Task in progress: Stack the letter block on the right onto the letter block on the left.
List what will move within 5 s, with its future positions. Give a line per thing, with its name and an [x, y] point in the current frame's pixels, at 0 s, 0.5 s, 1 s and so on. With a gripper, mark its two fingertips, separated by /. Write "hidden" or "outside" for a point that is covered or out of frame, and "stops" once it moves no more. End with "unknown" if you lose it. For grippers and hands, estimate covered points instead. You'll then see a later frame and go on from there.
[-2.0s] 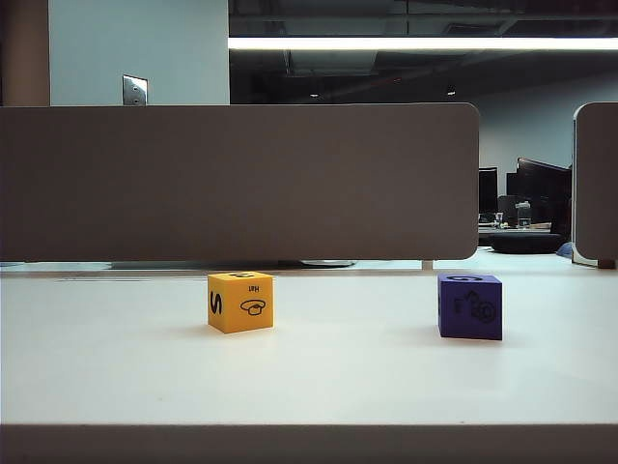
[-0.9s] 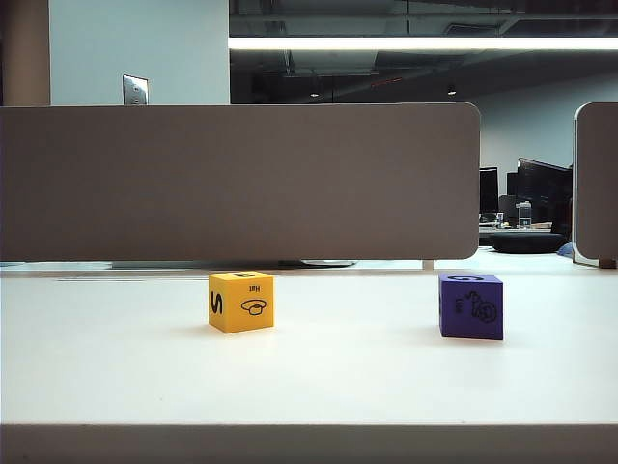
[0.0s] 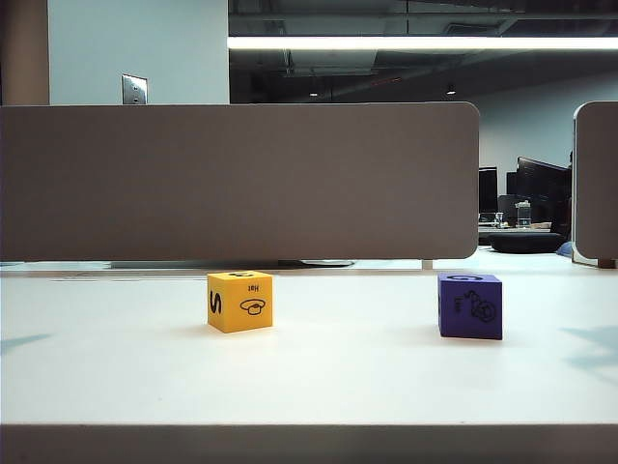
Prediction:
purple letter block: [470, 306] [470, 306] [470, 306] [470, 306] [470, 306] [472, 303] [361, 182] [315, 205] [271, 231] [249, 246] [249, 247]
robot's left gripper: outside [70, 15]/[70, 15] outside outside outside [62, 21]/[62, 21] [66, 13]/[66, 13] [63, 18]/[63, 18] [58, 26]/[58, 26] stops
robot's right gripper: outside [475, 127]/[517, 135] [437, 216]/[521, 236] [428, 275]/[513, 278] [427, 300]/[513, 304] [442, 301]/[493, 303] [338, 176]/[375, 185] [268, 211]/[305, 216] [222, 236]/[260, 234] [224, 247]/[262, 244] [224, 249]/[264, 247]

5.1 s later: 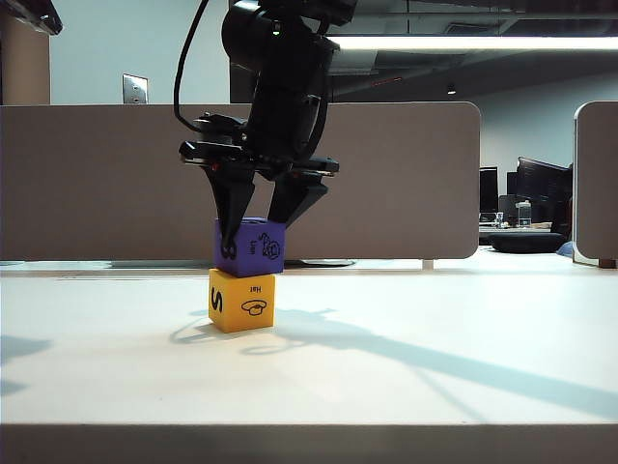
purple letter block: [249, 247] [239, 216] [237, 217] [238, 246] [238, 251] stops
robot's left gripper: [57, 28]/[57, 28] [57, 28]/[57, 28] [57, 28]/[57, 28] [56, 30]/[56, 30] [56, 30]/[56, 30] [56, 30]/[56, 30] outside outside outside [12, 160]/[12, 160] [4, 186]/[4, 186]
robot's right gripper: [224, 249]/[264, 247] [216, 221]/[256, 221] [218, 213]/[258, 215] [213, 247]/[255, 247] [209, 260]/[268, 258] [236, 120]/[281, 129] outside outside outside outside outside

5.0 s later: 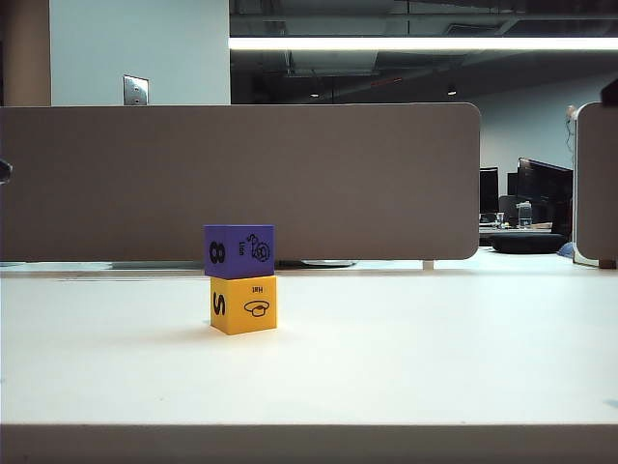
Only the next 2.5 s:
robot's left gripper: [4, 184]/[4, 184] outside outside stops
robot's right gripper: outside [613, 184]/[613, 184] [614, 182]/[614, 182] [614, 177]/[614, 177] outside outside

